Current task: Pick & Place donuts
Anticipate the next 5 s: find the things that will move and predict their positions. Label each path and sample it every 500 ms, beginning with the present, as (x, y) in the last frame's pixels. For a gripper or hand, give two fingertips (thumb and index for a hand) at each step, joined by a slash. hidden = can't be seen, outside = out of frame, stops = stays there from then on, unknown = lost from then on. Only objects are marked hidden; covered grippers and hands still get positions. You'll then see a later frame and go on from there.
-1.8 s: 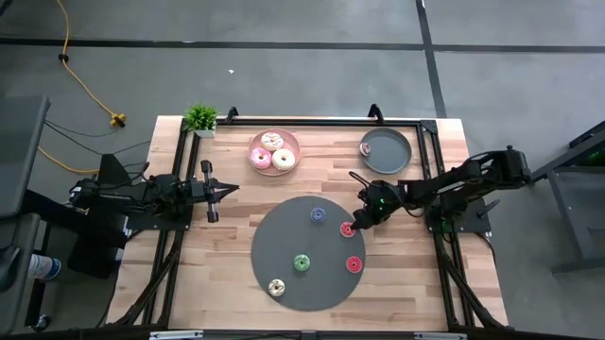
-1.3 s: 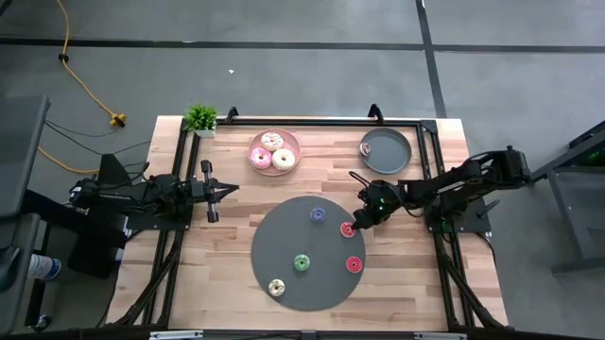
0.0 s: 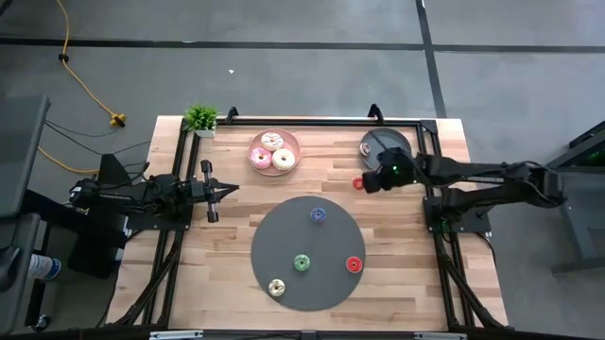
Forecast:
red donut: (360, 183) (364, 174) (367, 165) (370, 159) stops
robot's right gripper: (363, 184)/(365, 184) (389, 162)/(390, 162) (383, 156)/(385, 157) (373, 160)/(374, 161) (370, 159)/(374, 161) (370, 155)/(377, 157) (357, 184)/(361, 181) (345, 208)/(349, 205) (326, 209)/(331, 206) (324, 212)/(330, 210) (323, 213)/(329, 210)

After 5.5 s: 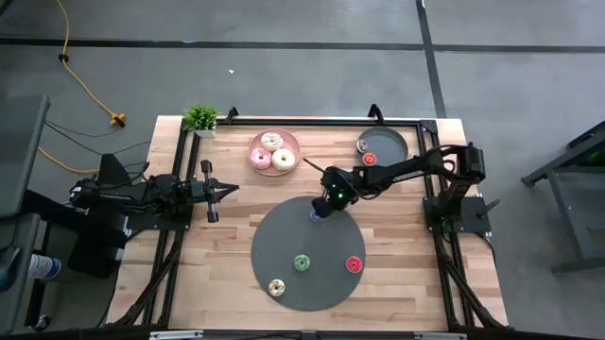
blue donut: (318, 215) (318, 215) (318, 215) (318, 215) (318, 210) hidden hidden (372, 138) (375, 136) (374, 137) hidden
human hand: outside outside outside outside outside outside (406, 338)/(417, 337) (414, 338)/(424, 327) (423, 334)/(430, 317) (423, 331)/(428, 314) (416, 338)/(427, 331)
robot's right gripper: (316, 215)/(325, 211) (317, 216)/(326, 212) (321, 215)/(325, 213) (320, 214)/(322, 213) (323, 205)/(325, 205) (360, 168)/(362, 167) (380, 143)/(383, 144) (374, 141)/(377, 142) (377, 136)/(381, 137) (372, 136)/(378, 138) (370, 146)/(377, 147)

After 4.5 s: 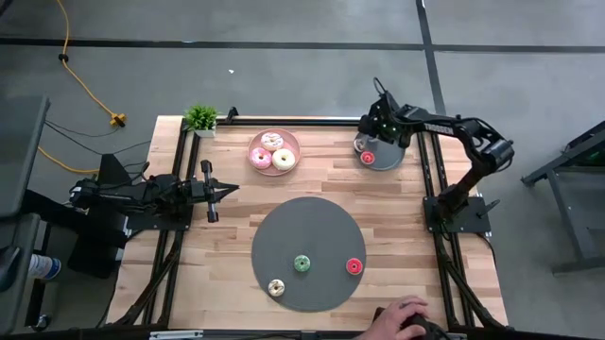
human hand: (423, 331)/(428, 314) (416, 338)/(427, 331) outside outside outside outside outside outside outside outside outside
robot's right gripper: (372, 136)/(378, 138) (370, 146)/(377, 147) (353, 172)/(358, 170) (371, 214)/(372, 208) (380, 236)/(379, 230) (369, 250)/(369, 242) (360, 260)/(360, 253) (356, 263)/(357, 255) (354, 263)/(356, 256) (352, 266)/(353, 259) (351, 268)/(353, 261)

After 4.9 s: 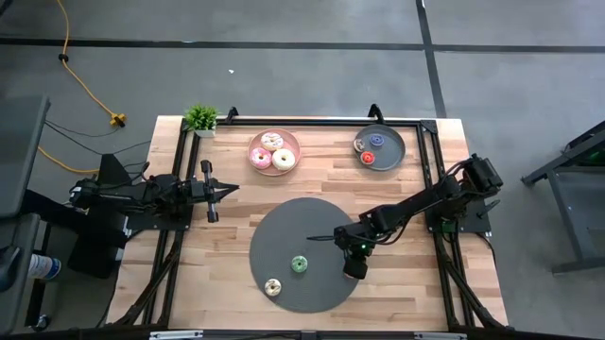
red donut: (351, 270) hidden hidden hidden (326, 233) hidden hidden hidden (385, 151) (393, 158) (393, 157)
robot's right gripper: (351, 268)/(353, 261) (352, 268)/(355, 262) (351, 267)/(354, 261) (348, 266)/(349, 263) (331, 251)/(332, 249) (324, 202)/(326, 201) (339, 168)/(340, 168) (374, 151)/(376, 151) (386, 149)/(390, 150) (380, 148)/(387, 149) (343, 158)/(348, 155)

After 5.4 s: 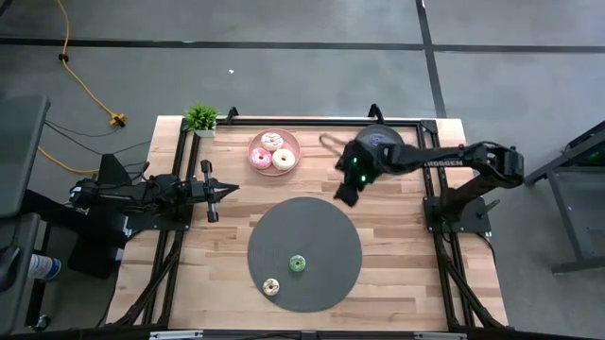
robot's right gripper: (334, 198)/(337, 193) (334, 238)/(337, 233) (312, 251)/(316, 247) (303, 259)/(307, 254) (303, 262)/(307, 258) (301, 262)/(305, 258) (299, 261)/(303, 256) (300, 264)/(304, 259) (301, 263)/(304, 260) (305, 259)/(306, 258) (307, 250)/(307, 250)

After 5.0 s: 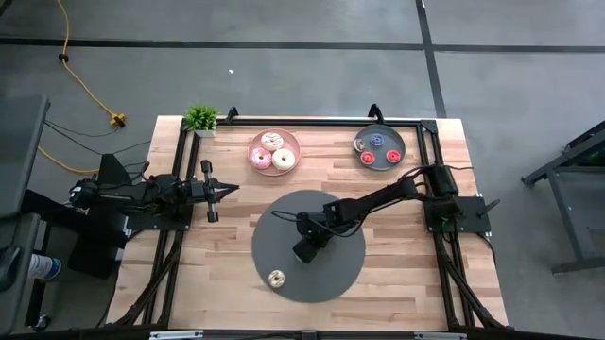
green donut: (302, 253) (313, 231) (319, 218) hidden hidden hidden hidden (372, 159) stops
round gray placemat: (308, 246) (316, 239) (321, 235) stops
small cream drizzled donut: (276, 279) (283, 269) (287, 263) stops
robot's right gripper: (307, 250)/(307, 250) (315, 236)/(316, 235) (333, 197)/(334, 197) (374, 167)/(375, 167) (388, 155)/(389, 156) (380, 160)/(382, 160) (374, 161)/(380, 162) (373, 151)/(380, 152) (356, 147)/(362, 143) (336, 215)/(340, 209) (309, 259)/(314, 255)

